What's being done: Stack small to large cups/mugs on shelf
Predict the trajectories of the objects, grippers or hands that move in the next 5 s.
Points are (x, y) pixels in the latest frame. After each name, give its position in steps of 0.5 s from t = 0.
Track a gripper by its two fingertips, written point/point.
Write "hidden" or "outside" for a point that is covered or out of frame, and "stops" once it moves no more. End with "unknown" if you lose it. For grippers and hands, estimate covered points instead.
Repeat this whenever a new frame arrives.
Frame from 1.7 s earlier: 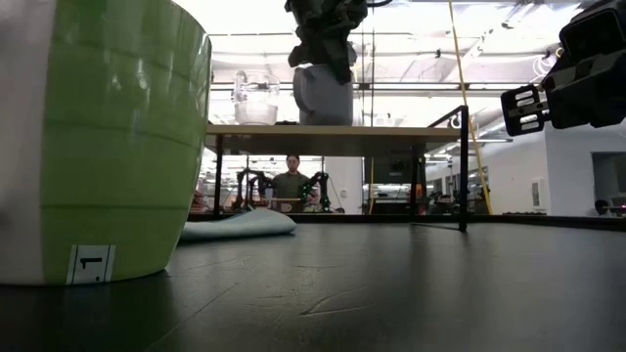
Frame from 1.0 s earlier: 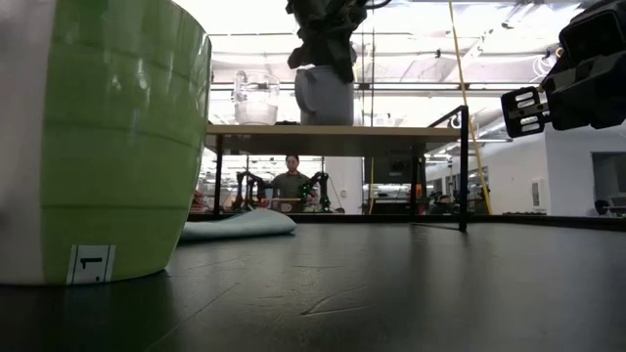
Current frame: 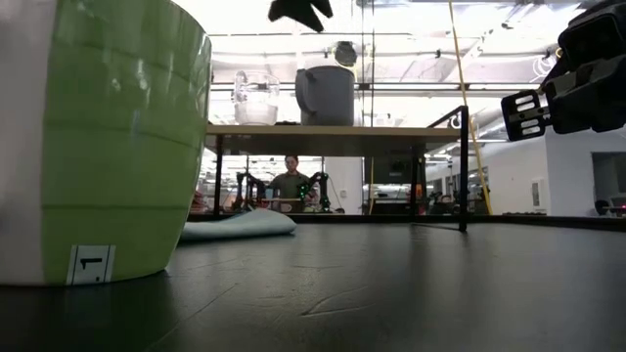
left gripper: (320, 31)/(331, 17) outside outside outside (203, 27)/(223, 22) outside outside outside outside outside outside
right gripper: (549, 113)/(586, 108) (549, 111)/(585, 105) (561, 104)/(588, 100) (577, 95)/(592, 92) (575, 92)/(589, 89) (571, 89)/(585, 86) (571, 86)/(586, 84) (564, 87)/(588, 85) stops

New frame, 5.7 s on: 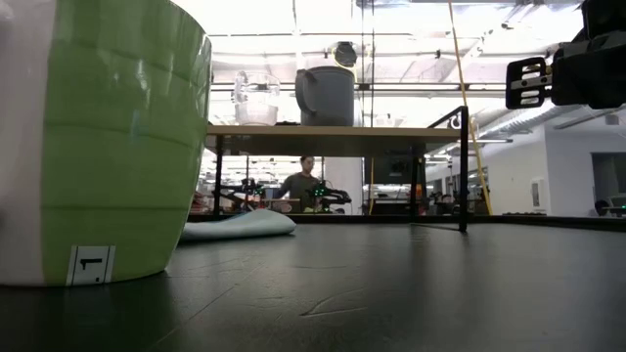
left gripper: outside outside outside (112, 29)/(166, 20) (121, 36)/(176, 25) (128, 46)/(185, 33) (132, 55)/(187, 43) (132, 64)/(184, 55) (132, 72)/(182, 66) (134, 75)/(174, 73) (137, 78)/(166, 78)

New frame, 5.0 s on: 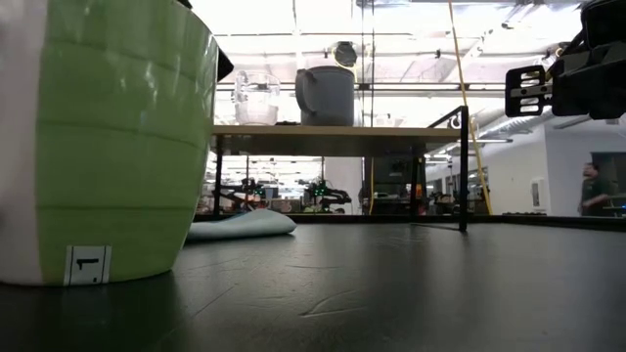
green and white striped mug: (97, 138) (96, 137) (94, 135) (96, 134) (74, 123) (102, 67) (161, 36) (204, 24) (245, 15) (295, 2) (338, 1)
left gripper: (137, 78)/(166, 78) (136, 79)/(160, 80) (135, 80)/(153, 82) (135, 80)/(153, 82) (119, 70)/(137, 74) (134, 15)/(150, 21) (166, 1)/(180, 2) (192, 2)/(197, 10) (217, 5)/(211, 22) (268, 0)/(261, 12) outside

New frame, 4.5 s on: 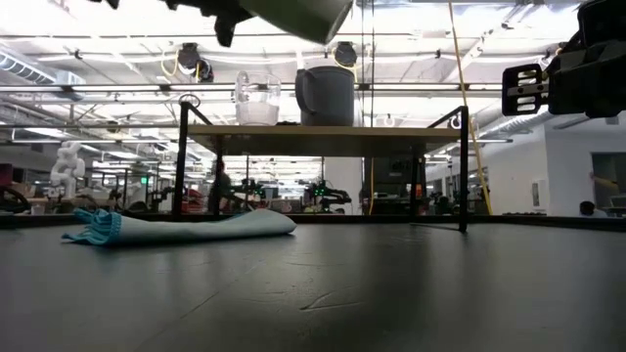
green and white striped mug: (295, 2) (338, 1) (370, 0) hidden (411, 0) (403, 4) (390, 12) (378, 19) (370, 33) (367, 50) (368, 91)
left gripper: (268, 0)/(261, 12) outside (356, 0)/(347, 0) outside outside outside outside (353, 10)/(341, 23) (352, 16)/(339, 28) (349, 25)/(335, 34) (352, 61)/(338, 68)

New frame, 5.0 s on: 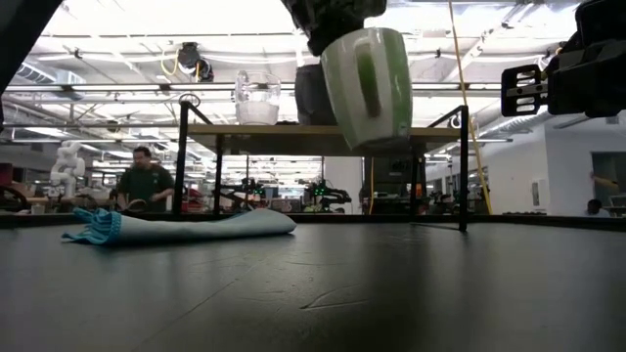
green and white striped mug: (368, 91) (364, 86) (360, 82) (360, 75) (361, 66) (386, 128) (398, 129) (415, 125) (415, 128) (415, 131) (424, 144)
left gripper: (352, 61)/(338, 68) (350, 57)/(336, 64) (348, 54)/(334, 60) (347, 43)/(334, 50) (347, 27)/(334, 34) (370, 88)/(357, 94) (379, 85)/(365, 92) (390, 81)/(376, 88) (390, 82)/(375, 89) (389, 84)/(375, 90) (394, 90)/(380, 97)

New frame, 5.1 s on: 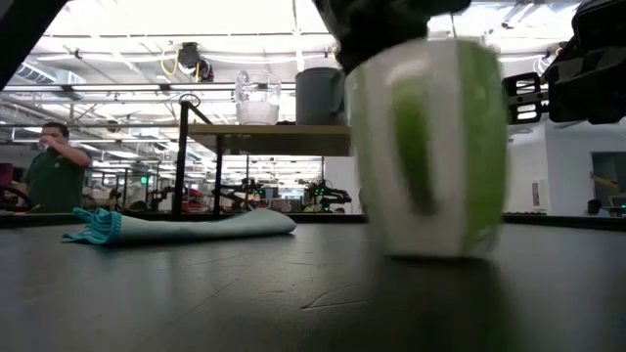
green and white striped mug: (426, 148) (427, 150) (418, 152) (412, 153) stops
left gripper: (396, 92)/(381, 99) (396, 93)/(381, 100) (394, 95)/(374, 101) (394, 94)/(367, 100) (394, 83)/(360, 91) (393, 73)/(355, 83) outside outside outside outside outside

